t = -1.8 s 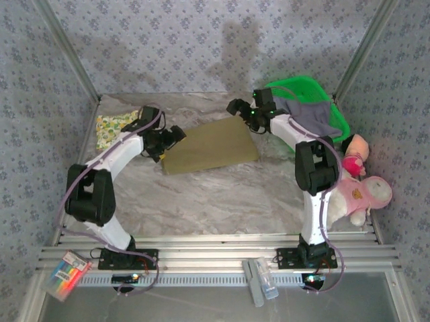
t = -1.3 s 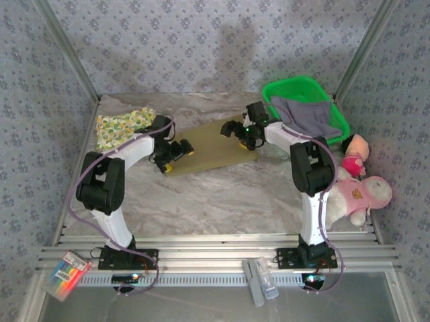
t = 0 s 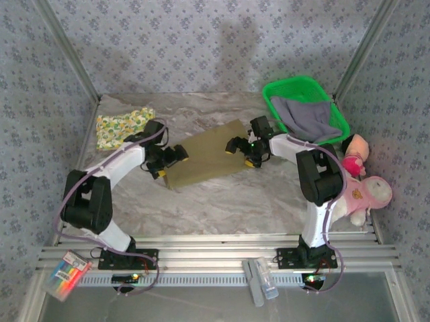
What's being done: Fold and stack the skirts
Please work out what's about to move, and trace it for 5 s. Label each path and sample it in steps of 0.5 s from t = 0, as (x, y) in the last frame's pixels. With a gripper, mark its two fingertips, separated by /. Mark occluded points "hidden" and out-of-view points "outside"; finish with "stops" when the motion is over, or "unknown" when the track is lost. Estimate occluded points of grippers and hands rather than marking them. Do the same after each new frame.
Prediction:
olive green skirt: (210, 154) (212, 155) (212, 155) (212, 155) (210, 156) (207, 157) (200, 160) (196, 160) (196, 158) (204, 156) (209, 154)
robot's left gripper: (166, 173)/(184, 160) (151, 172)/(170, 159) (164, 180)/(174, 171) (168, 177)/(177, 169) (176, 174)/(180, 172) (171, 175)/(172, 174) (157, 175)/(158, 175) (151, 171)/(152, 170) (161, 160)/(162, 160) (201, 150)/(202, 150) (212, 152)/(213, 151)
robot's right gripper: (228, 152)/(246, 162) (213, 155)/(233, 154) (217, 157)/(237, 159) (217, 156)/(236, 160) (217, 156)/(236, 161) (225, 149)/(234, 152) (239, 153)/(239, 153) (231, 161)/(231, 161) (228, 163)/(228, 163) stops

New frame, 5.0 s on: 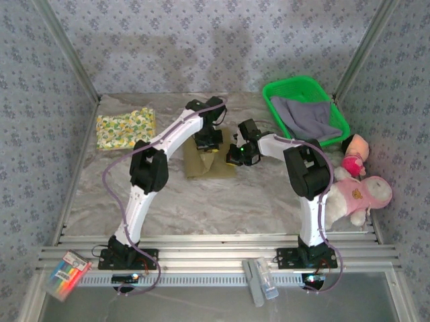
olive green skirt: (209, 154) (210, 154) (211, 156) (211, 156) (215, 156) (218, 156) (218, 160) stops
robot's left gripper: (213, 151)/(214, 151) (217, 153)/(218, 153) (220, 142)/(231, 139) (198, 126)/(216, 118) (198, 143)/(215, 135) (200, 174)/(218, 163) (203, 146)/(216, 145) (209, 154)/(209, 154) (204, 153)/(204, 153) (203, 152)/(203, 152) (198, 154)/(206, 151)
robot's right gripper: (228, 163)/(228, 163) (227, 163)/(227, 163) (234, 164)/(235, 164) (228, 155)/(233, 155) (212, 164)/(228, 167) (234, 142)/(249, 143) (240, 150)/(249, 153) (239, 154)/(240, 154) (237, 147)/(237, 147) (241, 146)/(242, 146) (231, 165)/(232, 165)

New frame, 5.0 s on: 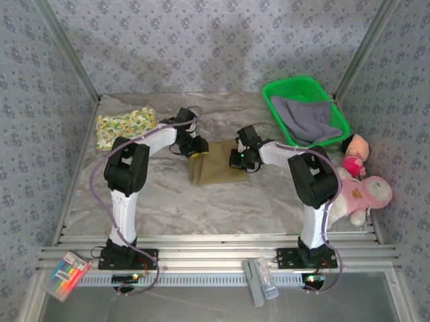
olive green skirt: (218, 163) (217, 162) (216, 161) (216, 161) (216, 161) (216, 161) (217, 161) (216, 161) (179, 140) (155, 121) (141, 115)
robot's left gripper: (199, 154)/(206, 152) (178, 162)/(198, 156) (181, 168)/(199, 160) (182, 167)/(201, 160) (185, 167)/(204, 161) (187, 168)/(205, 165) (196, 167)/(201, 166) (196, 165)/(196, 165) (165, 132)/(165, 132) (146, 111)/(146, 111) (131, 108)/(132, 108)
robot's right gripper: (231, 165)/(232, 165) (230, 164)/(230, 164) (229, 164)/(229, 164) (229, 164)/(229, 164) (229, 164)/(229, 164) (228, 164)/(228, 164) (228, 164)/(228, 164) (225, 161)/(234, 163) (237, 137)/(258, 141) (244, 136)/(264, 142) (244, 136)/(264, 142)

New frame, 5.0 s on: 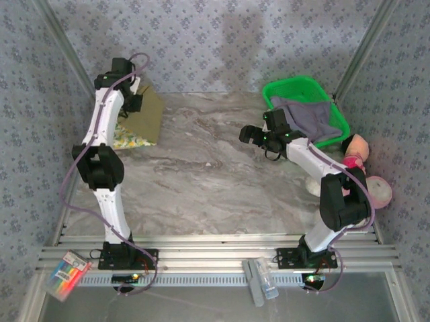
olive green skirt: (141, 115) (134, 121) (130, 122) (127, 123) (127, 125) stops
purple-grey skirt: (306, 120) (306, 120) (306, 120) (306, 120) (306, 120) (306, 120) (306, 120) (306, 120) (306, 118) (312, 110) (273, 100)
robot's left gripper: (131, 108)/(131, 108) (120, 117)/(121, 117) (115, 121)/(115, 120) (111, 124)/(111, 124) (92, 131)/(112, 124) (114, 120)/(132, 107) (116, 138)/(130, 123) (119, 116)/(136, 105) (122, 120)/(139, 107) (124, 127)/(139, 112) (130, 123)/(145, 108)
robot's right gripper: (244, 136)/(264, 142) (245, 138)/(265, 144) (246, 139)/(267, 145) (248, 138)/(269, 145) (249, 137)/(271, 143) (267, 126)/(291, 131) (293, 120)/(316, 119) (294, 137)/(311, 129) (299, 131)/(313, 123) (320, 103)/(321, 103) (296, 62)/(297, 62)

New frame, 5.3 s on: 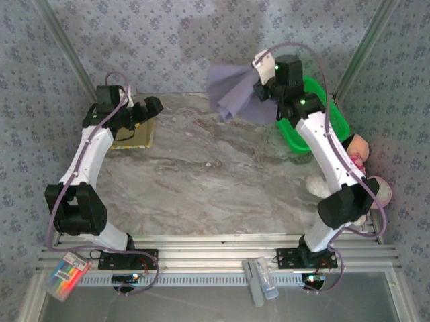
purple-grey skirt: (243, 95) (239, 139) (238, 154) (238, 154) (238, 154) (241, 153) (245, 154) (245, 155) (245, 155) (243, 154) (250, 129)
robot's left gripper: (144, 118)/(161, 107) (155, 118)/(174, 110) (179, 142)/(197, 132) (182, 152)/(200, 141) (182, 154)/(200, 142) (187, 156)/(205, 146) (201, 179)/(218, 174) (202, 184)/(211, 182) (206, 185)/(210, 184) (201, 182)/(202, 182) (192, 111)/(192, 111)
robot's right gripper: (261, 76)/(262, 75) (242, 147)/(260, 131) (246, 160)/(264, 163) (249, 190)/(258, 194) (248, 189)/(254, 192) (264, 179)/(264, 179) (274, 186)/(274, 187) (276, 189)/(276, 189) (276, 189)/(276, 189) (277, 179)/(277, 179) (281, 117)/(281, 117)

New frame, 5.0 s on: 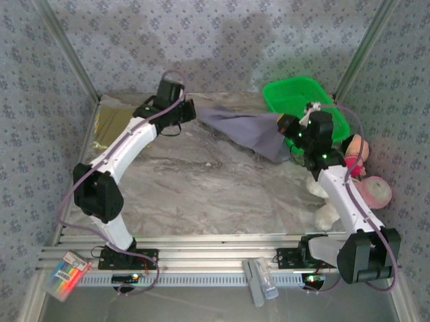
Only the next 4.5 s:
purple-grey skirt: (250, 129) (233, 123) (216, 117) (209, 149) (210, 157) (215, 159) (219, 160) (222, 160) stops
robot's left gripper: (192, 112)/(193, 112) (178, 69)/(178, 69) (158, 89)/(158, 89) (162, 101)/(162, 101) (166, 108)/(187, 99) (178, 150)/(197, 141) (183, 155)/(201, 144) (209, 128)/(226, 121) (195, 131)/(214, 123) (192, 145)/(211, 136)
robot's right gripper: (281, 118)/(281, 118) (285, 76)/(285, 76) (274, 94)/(274, 94) (259, 114)/(259, 114) (243, 116)/(262, 123) (234, 120)/(252, 126) (239, 151)/(257, 158) (231, 160)/(248, 171) (254, 156)/(276, 163) (252, 169)/(273, 175)

